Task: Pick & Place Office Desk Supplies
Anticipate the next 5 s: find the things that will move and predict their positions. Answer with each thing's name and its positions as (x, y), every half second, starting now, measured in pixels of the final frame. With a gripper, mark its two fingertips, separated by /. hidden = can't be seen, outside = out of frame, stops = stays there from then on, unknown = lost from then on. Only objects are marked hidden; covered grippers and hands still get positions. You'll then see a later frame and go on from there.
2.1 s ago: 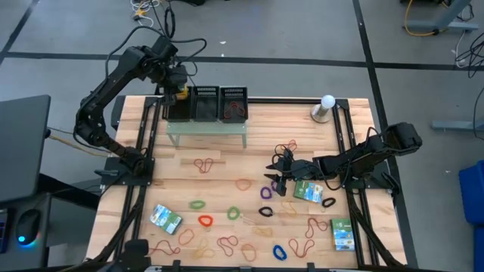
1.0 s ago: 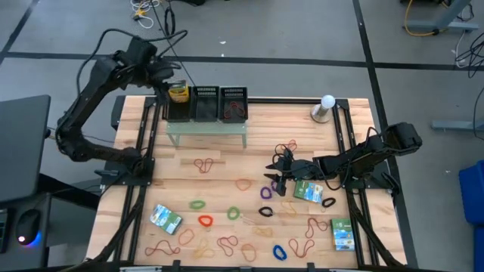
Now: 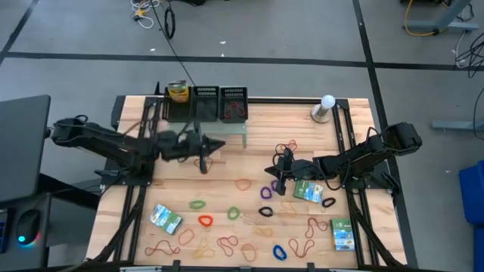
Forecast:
purple hair tie: (276, 186) (276, 186) (276, 186) (276, 185) (273, 172) (267, 165) (263, 167) (259, 168) (244, 160) (222, 130) (212, 110)
robot's left gripper: (225, 143)/(225, 143) (220, 159)/(220, 159) (222, 163)/(222, 163) (232, 169)/(232, 169) (244, 168)/(245, 171) (252, 162)/(256, 168) (257, 163)/(260, 169) (257, 169)/(258, 170) (244, 157)/(244, 158) (221, 124)/(221, 125) (208, 94)/(209, 95)
robot's right gripper: (265, 170)/(265, 170) (274, 180)/(275, 177) (280, 187)/(281, 179) (278, 186)/(279, 180) (273, 168)/(274, 167) (265, 163)/(266, 161) (260, 165)/(260, 164) (257, 168)/(259, 163) (258, 166)/(260, 161) (259, 166)/(260, 165) (259, 166)/(259, 166)

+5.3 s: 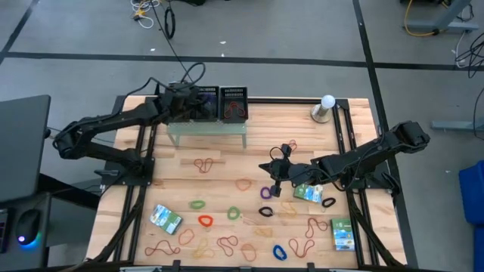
robot's left gripper: (206, 96)/(209, 97) (206, 90)/(210, 94) (229, 134)/(229, 135) (225, 151)/(225, 152) (230, 152)/(230, 152) (235, 175)/(235, 175) (237, 178)/(237, 178) (237, 178)/(237, 178) (237, 178)/(237, 179) (237, 180)/(237, 181) (231, 172)/(231, 173)
robot's right gripper: (259, 166)/(259, 166) (259, 166)/(259, 165) (259, 166)/(259, 165) (258, 164)/(259, 162) (253, 169)/(254, 165) (261, 173)/(262, 173) (278, 197)/(278, 196) (290, 212)/(294, 208) (291, 211)/(295, 207) (293, 209)/(293, 209) (282, 200)/(282, 200)

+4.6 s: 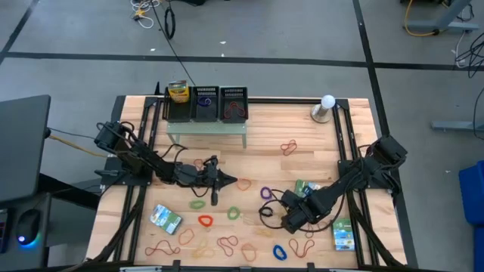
yellow rubber band: hidden hidden (242, 119) (237, 109) hidden hidden (234, 109) stops
robot's left gripper: (237, 179)/(237, 180) (228, 169)/(228, 170) (223, 164)/(223, 165) (223, 164)/(223, 165) (223, 165)/(223, 165) (223, 165)/(223, 165) (223, 167)/(223, 167) (235, 178)/(235, 178) (238, 185)/(238, 185) (232, 202)/(232, 202) (224, 210)/(224, 210)
robot's right gripper: (290, 210)/(290, 209) (279, 195)/(279, 195) (252, 141)/(252, 141) (237, 92)/(238, 92) (234, 95)/(234, 94) (233, 93)/(238, 88) (249, 113)/(249, 113) (262, 149)/(263, 148) (266, 154)/(266, 153) stops

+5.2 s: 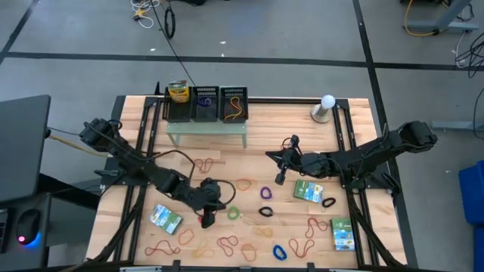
green hair tie: hidden hidden hidden hidden hidden hidden hidden (217, 122) (214, 119) (209, 114) (207, 112)
robot's left gripper: (226, 208)/(226, 208) (208, 212)/(209, 215) (218, 224)/(219, 227) (196, 219)/(197, 222) (201, 200)/(201, 208) (199, 198)/(199, 205) (201, 195)/(201, 196) (214, 143)/(214, 144) (205, 105)/(205, 106) (202, 106)/(205, 109) (204, 112)/(207, 116)

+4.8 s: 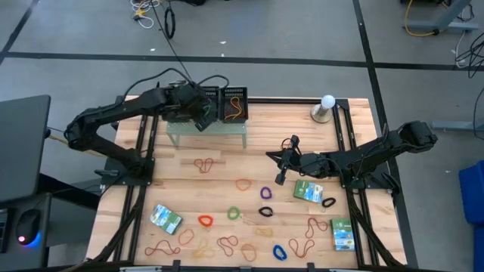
robot's left gripper: (200, 105)/(205, 111) (214, 127)/(214, 127) (210, 124)/(210, 124) (207, 126)/(207, 126) (206, 125)/(206, 125) (221, 143)/(221, 143) (216, 152)/(216, 152) (216, 149)/(216, 149) (215, 145)/(215, 145) stops
robot's right gripper: (266, 154)/(266, 153) (266, 154)/(266, 153) (266, 154)/(266, 153) (266, 154)/(266, 153) (266, 154)/(266, 153) (266, 154)/(266, 153) (266, 154)/(266, 153) (266, 154)/(266, 153) (264, 152)/(264, 151) (265, 177)/(265, 176) (290, 210)/(290, 204)

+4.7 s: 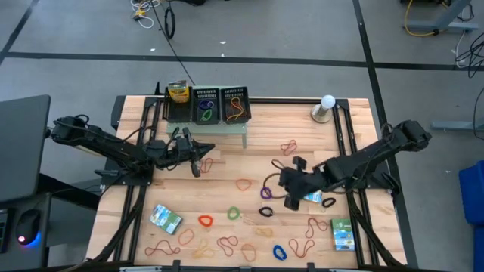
red rubber band: (315, 227) hidden hidden hidden hidden hidden hidden hidden hidden hidden (232, 110)
robot's right gripper: (279, 185)/(279, 183) (301, 223)/(301, 216) (314, 223)/(314, 216) (309, 222)/(309, 221) (284, 211)/(284, 211) (271, 152)/(271, 152) (249, 95)/(249, 95) (236, 92)/(236, 92) (230, 98)/(234, 93) (254, 98)/(254, 97) (253, 115)/(253, 115)

